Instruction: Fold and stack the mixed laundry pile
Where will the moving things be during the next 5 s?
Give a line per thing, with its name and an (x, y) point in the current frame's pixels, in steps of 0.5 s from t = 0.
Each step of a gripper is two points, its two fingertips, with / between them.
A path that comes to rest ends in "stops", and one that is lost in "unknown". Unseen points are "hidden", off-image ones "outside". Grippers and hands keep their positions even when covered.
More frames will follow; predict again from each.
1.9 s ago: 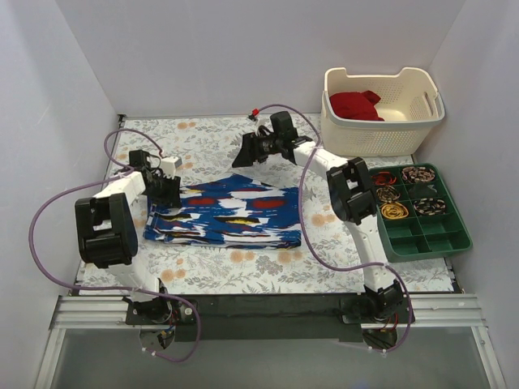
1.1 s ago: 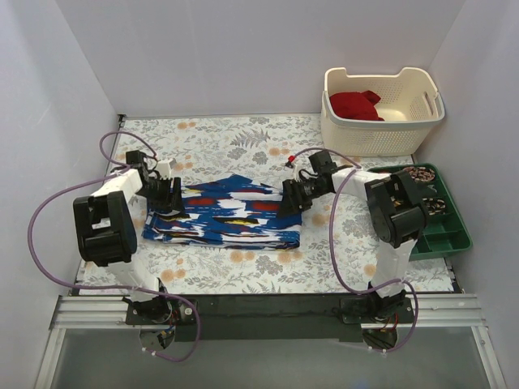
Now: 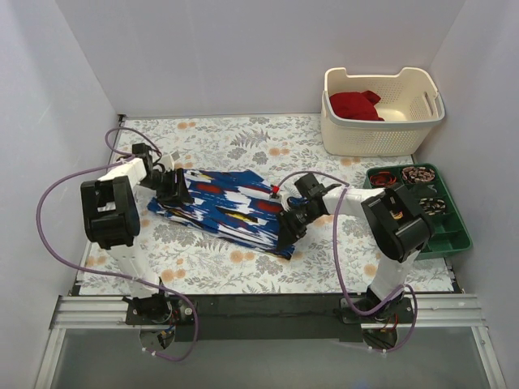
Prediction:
blue patterned shorts: (230, 209) (227, 199) (227, 199) (227, 199) (227, 197) (248, 227) (261, 243) (258, 241) (258, 237) (256, 233) (256, 232)
robot's left gripper: (184, 204)/(192, 202) (197, 165)/(206, 164) (222, 207)/(233, 220) (245, 242)/(251, 261) (255, 248)/(255, 249) (275, 274)/(275, 274) (277, 289)/(277, 289) (271, 245)/(271, 245) (248, 204)/(248, 204) (243, 198)/(243, 198) (240, 194)/(240, 197)
robot's right gripper: (276, 250)/(279, 247) (246, 256)/(248, 251) (262, 244)/(265, 240) (272, 254)/(273, 254) (272, 227)/(274, 226) (266, 182)/(271, 177) (241, 182)/(248, 171) (241, 201)/(244, 193) (245, 207)/(246, 205) (245, 207)/(246, 205) (248, 202)/(250, 198)

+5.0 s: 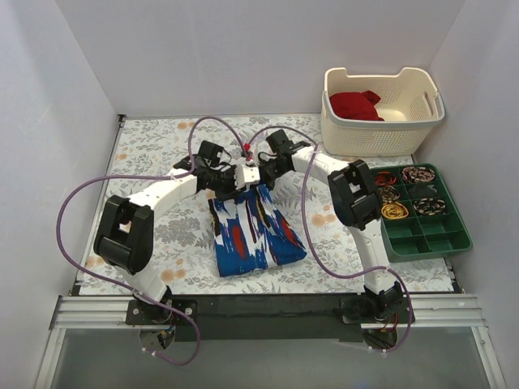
blue patterned shorts: (255, 232) (255, 232) (258, 227) (246, 208) (238, 203) (210, 193) (190, 186) (188, 185) (192, 171) (188, 150) (186, 135)
robot's left gripper: (238, 191)/(239, 195) (226, 183)/(230, 187) (222, 208)/(223, 208) (201, 190)/(204, 189) (218, 200)/(231, 200) (193, 178)/(203, 178) (165, 174)/(186, 174) (175, 228)/(197, 231) (188, 207)/(210, 206) (186, 167)/(207, 165) (187, 169)/(209, 169)
robot's right gripper: (248, 200)/(251, 194) (274, 154)/(277, 150) (259, 206)/(261, 204) (257, 167)/(266, 159) (270, 183)/(276, 178) (248, 216)/(252, 212) (265, 177)/(275, 173) (270, 176)/(281, 171) (278, 172)/(290, 167) (282, 169)/(295, 165) (325, 105)/(347, 96)

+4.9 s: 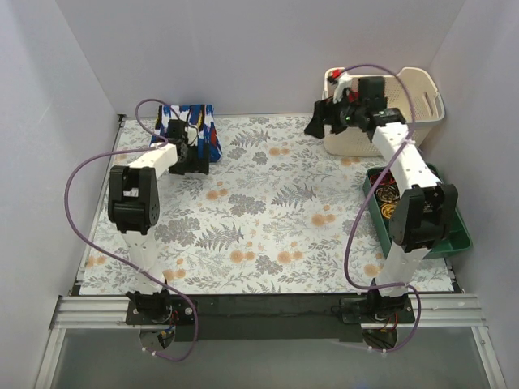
red T-shirt: (356, 109) (355, 108) (355, 107) (355, 104) (360, 87) (331, 85) (231, 139) (237, 219) (238, 223) stops
robot's left gripper: (185, 172)/(207, 172) (199, 148)/(222, 150) (202, 172)/(224, 170) (201, 173)/(223, 171) (196, 165)/(219, 163) (170, 141)/(190, 132) (157, 125)/(180, 119) (165, 187)/(185, 197) (202, 251)/(210, 273) (214, 273)/(214, 300) (215, 280)/(215, 280)
robot's right gripper: (305, 129)/(324, 121) (358, 75)/(385, 70) (346, 108)/(368, 106) (356, 94)/(356, 94) (375, 34)/(375, 34) outside (293, 22)/(293, 22) (312, 185)/(334, 171) (302, 223)/(316, 211) (282, 229)/(294, 221) (283, 225)/(283, 225)

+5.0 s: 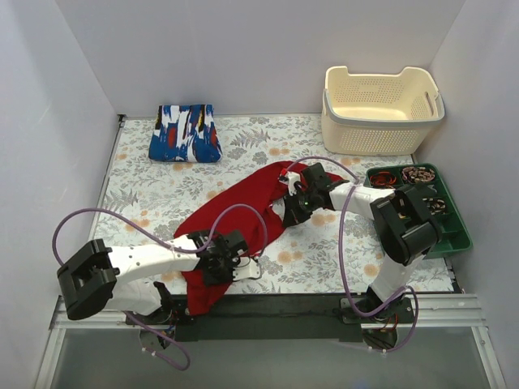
red T-shirt: (241, 222) (245, 222) (250, 224) (253, 224) (255, 224) (255, 224) (255, 224) (261, 220) (241, 208) (236, 204) (237, 204)
robot's left gripper: (215, 280)/(215, 280) (183, 209)/(183, 209) (138, 215)/(144, 215) (202, 212)/(211, 226) (227, 253)/(228, 268) (233, 255)/(235, 264) (225, 266)/(225, 267) (206, 255)/(206, 255) (169, 155)/(169, 155) (135, 139)/(147, 141) (151, 183)/(161, 188)
robot's right gripper: (283, 225)/(283, 225) (321, 215)/(321, 215) (331, 213)/(331, 213) (334, 226)/(334, 226) (336, 218)/(336, 218) (323, 214)/(331, 206) (303, 236)/(306, 231) (311, 224)/(313, 219) (316, 228)/(320, 220) (294, 266)/(293, 247) (295, 291)/(290, 271)

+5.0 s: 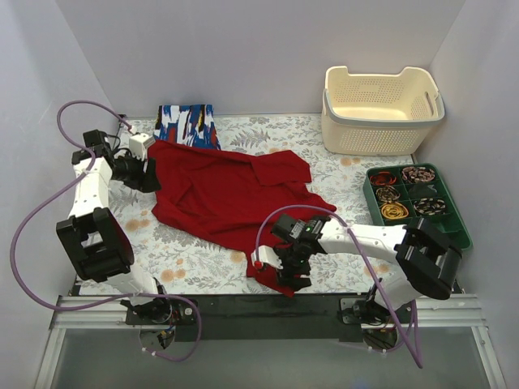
red T-shirt: (237, 204) (238, 201) (245, 189) (250, 183) (255, 185) (260, 189) (265, 192) (260, 194) (239, 212) stops
robot's left gripper: (151, 182)/(161, 187) (154, 190)/(163, 195) (168, 203)/(174, 211) (179, 181)/(184, 192) (183, 185)/(183, 187) (135, 183)/(135, 183) (188, 185)/(191, 194) (176, 190)/(176, 190) (143, 184)/(143, 184) (147, 158)/(155, 167) (180, 231)/(184, 242)
robot's right gripper: (295, 291)/(289, 271) (291, 269)/(291, 269) (317, 209)/(317, 209) (340, 182)/(340, 182) (341, 184)/(341, 184) (349, 212)/(349, 212) (346, 213)/(346, 213) (355, 201)/(355, 201) (363, 225)/(363, 225) (347, 217)/(347, 217) (344, 212)/(344, 212)

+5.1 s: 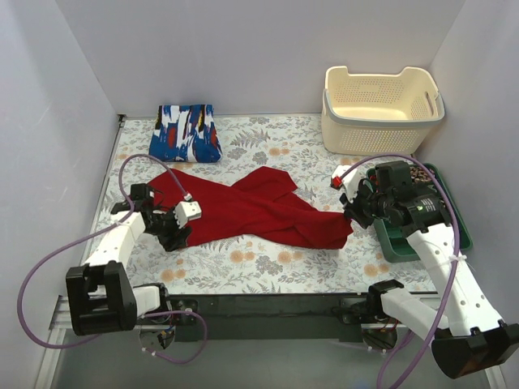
red T-shirt: (239, 209) (239, 208) (241, 181) (243, 140) (236, 153) (190, 228) (158, 271) (158, 272) (158, 272) (158, 272) (181, 243)
robot's left gripper: (183, 235)/(187, 245) (183, 242)/(186, 250) (153, 178)/(153, 178) (85, 88)/(85, 88) outside (46, 89)/(46, 89) (122, 168)/(122, 168) (119, 165)/(119, 165) (118, 164)/(118, 164) (117, 162)/(117, 162) (120, 159)/(120, 159)
robot's right gripper: (343, 213)/(343, 213) (342, 211)/(342, 211) (349, 175)/(349, 175) (395, 77)/(395, 77) (487, 62)/(487, 62) (412, 59)/(412, 59) (269, 189)/(277, 170) (210, 243)/(215, 227) (186, 249)/(190, 233) (182, 256)/(185, 243) (215, 211)/(215, 211)

